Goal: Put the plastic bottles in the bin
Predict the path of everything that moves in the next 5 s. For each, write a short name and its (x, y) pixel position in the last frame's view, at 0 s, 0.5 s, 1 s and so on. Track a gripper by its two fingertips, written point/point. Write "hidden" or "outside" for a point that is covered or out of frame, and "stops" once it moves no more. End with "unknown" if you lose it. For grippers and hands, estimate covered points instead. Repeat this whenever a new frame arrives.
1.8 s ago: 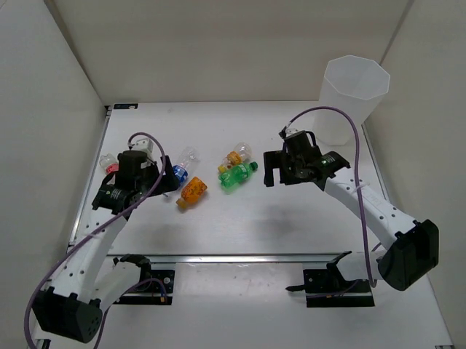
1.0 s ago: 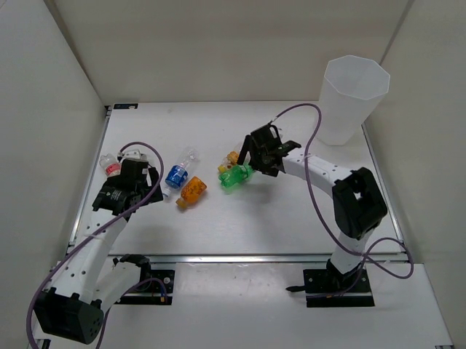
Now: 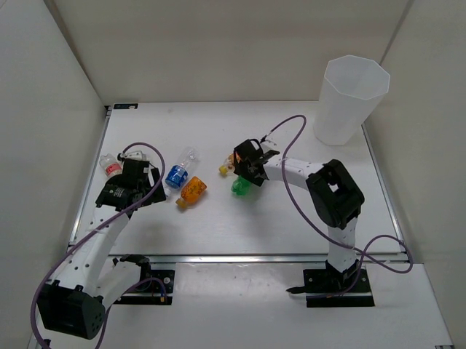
green plastic bottle: (245, 180) (291, 131) (338, 83) hidden hidden hidden hidden hidden hidden hidden hidden
clear bottle with red label: (113, 169) (113, 169) (113, 169) (113, 169) (113, 169) (113, 169) (113, 171) (122, 139) (171, 132) (239, 157) (262, 131)
robot's left gripper: (133, 201)/(159, 195) (144, 197)/(169, 192) (156, 189)/(179, 184) (143, 187)/(165, 177) (102, 180)/(120, 163) (103, 181)/(120, 165) (113, 188)/(124, 178) (109, 187)/(117, 180) (206, 150)/(213, 151) (238, 181)/(240, 183) (231, 176)/(238, 179)
robot's right gripper: (242, 174)/(253, 180) (261, 128)/(277, 131) (344, 52)/(363, 54) (335, 71)/(362, 72) (340, 63)/(371, 64) (317, 98)/(346, 97) (324, 99)/(352, 101) (318, 108)/(347, 110) (256, 134)/(268, 132) (229, 150)/(239, 145) (246, 135)/(256, 135)

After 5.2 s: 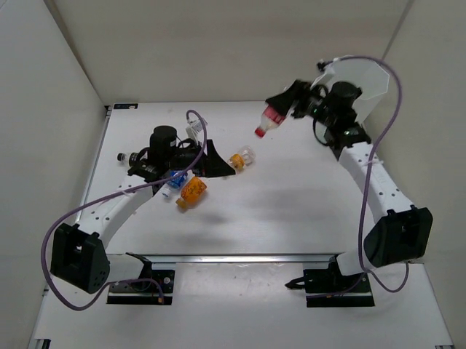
clear bottle with red label: (275, 114) (358, 58) hidden hidden hidden hidden hidden hidden hidden hidden hidden
clear bottle with yellow cap: (237, 161) (237, 161) (237, 161) (237, 161) (239, 162) (245, 157) (285, 116) (355, 59) hidden hidden hidden
robot's left gripper: (223, 169)/(234, 170) (153, 175)/(175, 167) (150, 176)/(173, 168) (152, 183)/(175, 177) (152, 194)/(175, 189) (151, 197)/(175, 193) (159, 181)/(182, 177) (157, 166)/(178, 157) (121, 173)/(137, 155) (120, 168)/(131, 150) (130, 166)/(136, 156)
robot's right gripper: (269, 100)/(282, 99) (358, 40)/(378, 44) (352, 61)/(379, 66) (258, 91)/(287, 92) (237, 150)/(260, 157) (243, 157)/(251, 161) (272, 91)/(286, 96) (371, 37)/(388, 43) (352, 58)/(380, 63) (349, 49)/(379, 53) (337, 56)/(367, 60)

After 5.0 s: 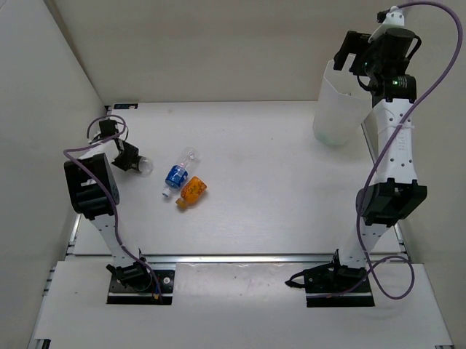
clear bottle with black label: (137, 163) (161, 147) (207, 162) (220, 169) (224, 170) (226, 171) (225, 169) (228, 169) (242, 153) (304, 105) (368, 71)
robot's left gripper: (130, 166)/(136, 156) (154, 149)/(163, 139) (206, 158)/(215, 152) (221, 162)/(228, 158) (226, 164)/(232, 161) (227, 164)/(233, 162) (228, 164)/(234, 163) (231, 163)/(236, 162) (217, 159)/(227, 157) (175, 156)/(194, 149) (161, 159)/(182, 152)
robot's right gripper: (337, 56)/(367, 60) (277, 122)/(297, 118) (233, 165)/(238, 158) (224, 174)/(227, 170) (222, 176)/(223, 175) (223, 177)/(224, 177) (226, 183)/(224, 184) (225, 185)/(224, 185) (233, 176)/(233, 177) (305, 64)/(314, 64) (352, 84)/(363, 86)

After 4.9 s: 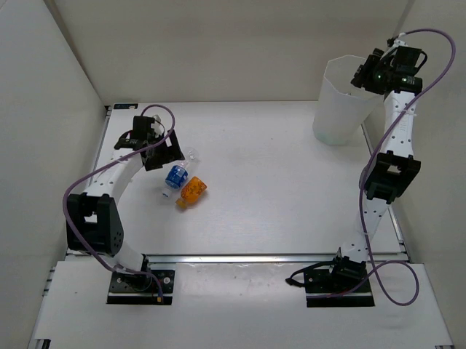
clear bottle with blue label: (181, 171) (181, 171) (181, 171) (180, 161) (226, 168) (236, 178) (237, 181) (297, 111) (345, 64) (352, 76) hidden
robot's left gripper: (162, 165)/(183, 158) (162, 162)/(183, 156) (171, 174)/(191, 171) (174, 167)/(187, 164) (219, 158)/(229, 161) (234, 181)/(240, 184) (236, 182)/(241, 184) (215, 163)/(227, 164) (174, 170)/(195, 168) (176, 173)/(196, 172) (179, 179)/(199, 179)
robot's right gripper: (352, 81)/(363, 84) (336, 79)/(360, 82) (330, 65)/(351, 65) (315, 120)/(333, 120) (252, 162)/(261, 158) (238, 166)/(248, 161) (237, 160)/(239, 159) (289, 102)/(298, 101) (347, 37)/(364, 37) (358, 38)/(375, 38) (350, 46)/(381, 46)

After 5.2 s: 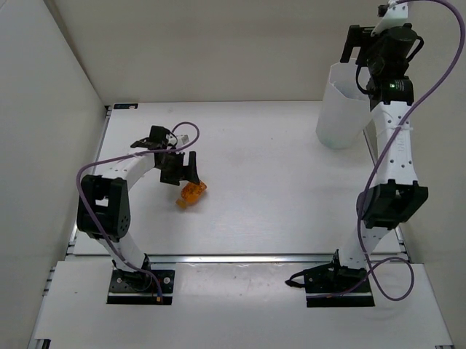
orange plastic bottle: (191, 192) (191, 192) (205, 181) (233, 184) (241, 188) (244, 191) (247, 191) (256, 176) (311, 107) (360, 67) (358, 91)
robot's left gripper: (180, 183)/(199, 183) (181, 201)/(200, 202) (199, 190)/(212, 191) (236, 193)/(242, 198) (240, 197)/(245, 201) (244, 205)/(247, 209) (245, 206)/(248, 209) (243, 203)/(247, 206) (216, 184)/(228, 187) (182, 168)/(201, 164) (177, 163)/(196, 160)
robot's right gripper: (345, 44)/(379, 43) (295, 113)/(321, 113) (265, 162)/(285, 160) (240, 174)/(254, 169) (245, 181)/(257, 173) (241, 190)/(248, 178) (238, 191)/(242, 184) (247, 178)/(252, 173) (320, 95)/(331, 94) (362, 49)/(374, 51) (352, 54)/(379, 60)

